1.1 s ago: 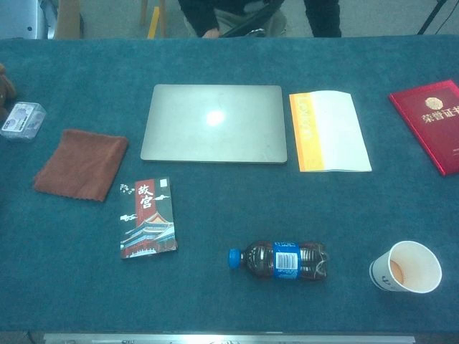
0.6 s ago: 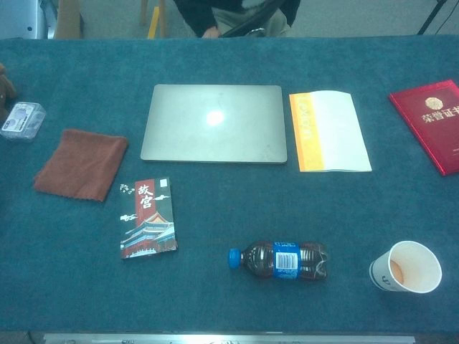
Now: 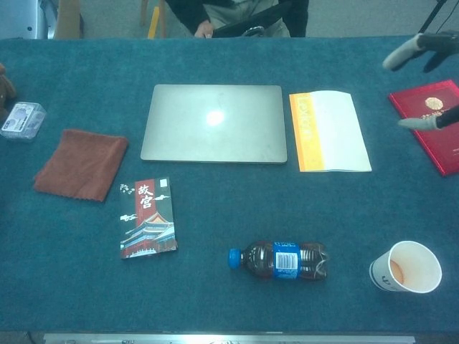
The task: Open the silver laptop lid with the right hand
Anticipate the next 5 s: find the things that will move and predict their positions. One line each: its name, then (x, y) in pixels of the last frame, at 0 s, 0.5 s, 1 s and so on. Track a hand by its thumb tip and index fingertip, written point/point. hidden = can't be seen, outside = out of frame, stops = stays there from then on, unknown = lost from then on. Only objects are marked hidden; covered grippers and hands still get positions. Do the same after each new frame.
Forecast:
silver laptop: (215, 123) (215, 123) (215, 123) (215, 123) (215, 123) (215, 123) (215, 121) (213, 114) (212, 111) stops
left robot hand: outside outside outside outside outside outside outside outside outside (18, 156)/(44, 128) (66, 166)/(96, 126)
right robot hand: (399, 123)/(384, 66) (312, 133)/(284, 70) (254, 149)/(221, 86) (231, 159)/(197, 102) (221, 166)/(188, 113) (216, 166)/(185, 115) (213, 161)/(184, 116) (209, 147)/(182, 109) (207, 129)/(179, 89) (206, 113)/(178, 71) (205, 106)/(176, 63)

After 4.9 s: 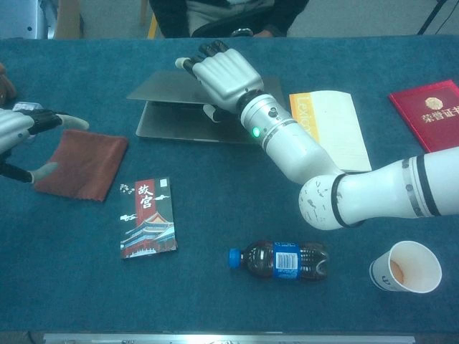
silver laptop: (211, 107) (211, 107) (211, 107) (211, 106) (212, 99) (212, 80) (212, 72) stops
left robot hand: (57, 165)/(87, 126) (103, 168)/(131, 126) (124, 168)/(150, 132) (131, 170)/(156, 137) (132, 172)/(156, 139) (132, 172)/(156, 139) (131, 171)/(155, 138) (130, 170)/(154, 137) (128, 167)/(152, 133) (112, 147)/(136, 107) (57, 117)/(80, 65)
right robot hand: (205, 107)/(176, 64) (204, 105)/(174, 61) (204, 102)/(175, 59) (208, 92)/(179, 48) (222, 67)/(196, 23) (244, 27)/(223, 0) (266, 3)/(249, 0) (279, 0)/(261, 0) (283, 0)/(262, 0) (289, 0)/(266, 0) (339, 0)/(319, 0)

